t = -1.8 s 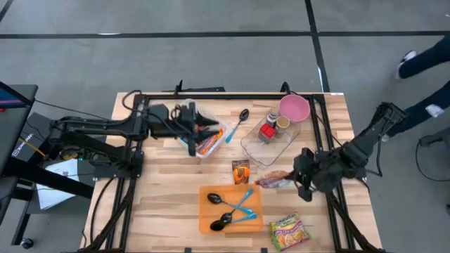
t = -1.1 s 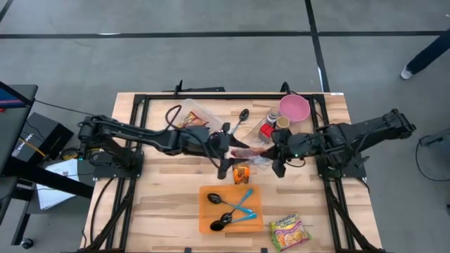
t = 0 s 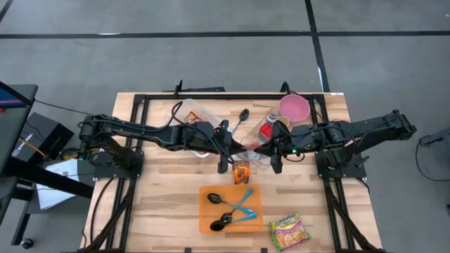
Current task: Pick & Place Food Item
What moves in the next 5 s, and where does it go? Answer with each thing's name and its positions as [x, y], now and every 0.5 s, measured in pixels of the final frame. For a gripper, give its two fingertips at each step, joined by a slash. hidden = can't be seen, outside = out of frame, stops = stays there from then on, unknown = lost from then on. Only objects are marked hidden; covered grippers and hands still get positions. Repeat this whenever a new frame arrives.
red snack packet: [247, 151] [242, 150] [213, 128] [202, 122] [205, 133] [204, 134] [203, 134] stops
robot's left gripper: [247, 149]/[247, 150] [239, 145]/[239, 145] [209, 125]/[209, 125] [198, 121]/[198, 121] [211, 133]/[211, 133] [218, 135]/[220, 137] [222, 129]/[223, 129] [212, 118]/[212, 118] [221, 131]/[221, 131] [220, 124]/[220, 124] [211, 128]/[211, 128]
robot's right gripper: [255, 150]/[255, 150] [253, 151]/[254, 148] [254, 159]/[254, 153] [254, 158]/[255, 153] [255, 159]/[255, 154] [255, 161]/[256, 155] [256, 165]/[256, 159] [263, 156]/[263, 151] [265, 154]/[265, 148] stops

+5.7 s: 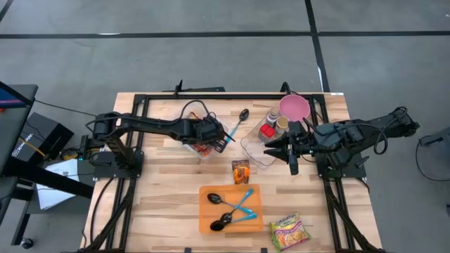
robot's left gripper: [215, 137]/[215, 137] [212, 131]/[212, 131] [213, 111]/[214, 112] [204, 100]/[207, 106] stops
robot's right gripper: [264, 152]/[265, 146] [264, 151]/[265, 145] [271, 159]/[272, 154] [288, 194]/[290, 190] [300, 237]/[300, 231] [291, 232]/[291, 225] [291, 234]/[291, 228] [298, 238]/[299, 231] [308, 237]/[310, 232] [306, 238]/[307, 233] [302, 233]/[302, 231]

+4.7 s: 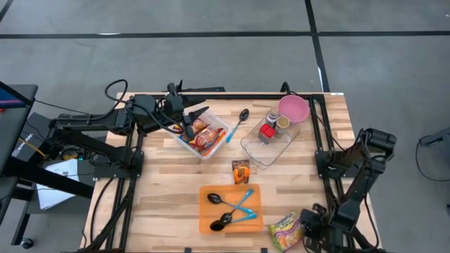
green and pink noodle packet: [288, 232] [285, 231] [292, 228] [291, 208] [279, 185] [262, 170] [248, 166] [245, 169] [244, 167] [240, 158] [241, 160]
robot's left gripper: [206, 99]/[209, 106] [206, 99]/[209, 106] [206, 99]/[209, 106] [218, 118]/[219, 124] [243, 134]/[242, 141] [247, 150]/[244, 159] [246, 150]/[244, 160] [245, 157]/[243, 164] [244, 161]/[244, 161] [237, 148]/[237, 148] [235, 148]/[234, 149]
robot's right gripper: [304, 236]/[306, 230] [302, 234]/[302, 234] [306, 239]/[306, 239] [301, 214]/[301, 214] [292, 176]/[292, 176] [271, 164]/[271, 164] [253, 157]/[253, 157] [245, 156]/[245, 156] [245, 155]/[245, 155] stops

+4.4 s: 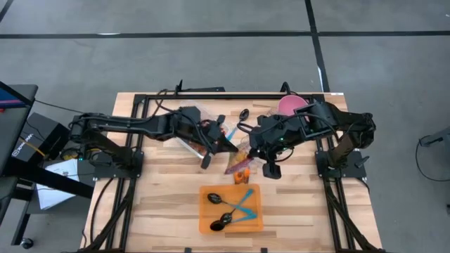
green and pink noodle packet: [240, 158] [241, 160] [242, 162] [238, 157] [238, 158] [236, 156] [236, 156] [233, 150] [225, 140] [225, 137] [228, 135]
robot's left gripper: [238, 151]/[238, 151] [234, 149]/[234, 149] [237, 142]/[234, 154] [237, 144]/[235, 153] [236, 150]/[236, 150] [234, 147]/[234, 147] [232, 143]/[232, 143] [227, 132]/[225, 142] [229, 123]/[230, 135] [229, 125]/[230, 134] [232, 130]/[232, 131]
robot's right gripper: [248, 155]/[248, 155] [246, 152]/[246, 152] [245, 152]/[245, 152] [240, 146]/[240, 146] [238, 146]/[238, 146] [240, 150]/[240, 150] [241, 149]/[241, 149] [239, 136]/[239, 136] [232, 129]/[232, 129] [230, 125]/[230, 125] [230, 126]/[230, 126]

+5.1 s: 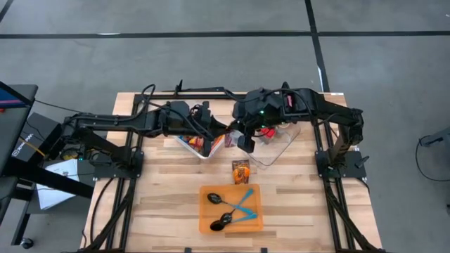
green and pink noodle packet: [229, 134] [218, 124] [205, 119] [194, 121] [193, 125] stops
robot's left gripper: [232, 129]/[232, 130] [227, 128]/[227, 128] [194, 121]/[194, 121] [187, 121]/[187, 121] [195, 119]/[198, 122] [192, 115]/[196, 118] [198, 126]/[198, 126] [198, 120]/[198, 120] [194, 100]/[194, 102] [192, 96]/[194, 101] [190, 90]/[192, 95]
robot's right gripper: [229, 127]/[229, 127] [231, 131]/[232, 124] [245, 123]/[248, 114] [248, 124]/[250, 116] [250, 127]/[251, 118] [250, 127]/[251, 118] [250, 127]/[251, 118] [253, 129]/[255, 120] [278, 126]/[280, 118] [283, 128]/[287, 121] [264, 115]/[267, 109]

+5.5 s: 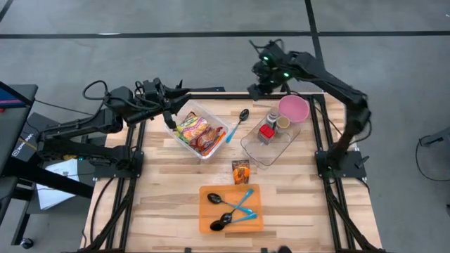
robot's right gripper: [249, 97]/[253, 95] [242, 97]/[246, 95] [242, 101]/[247, 99] [248, 105]/[252, 103] [248, 110]/[253, 109] [248, 114]/[252, 112] [246, 113]/[251, 112] [248, 117]/[253, 116] [243, 116]/[248, 115] stops

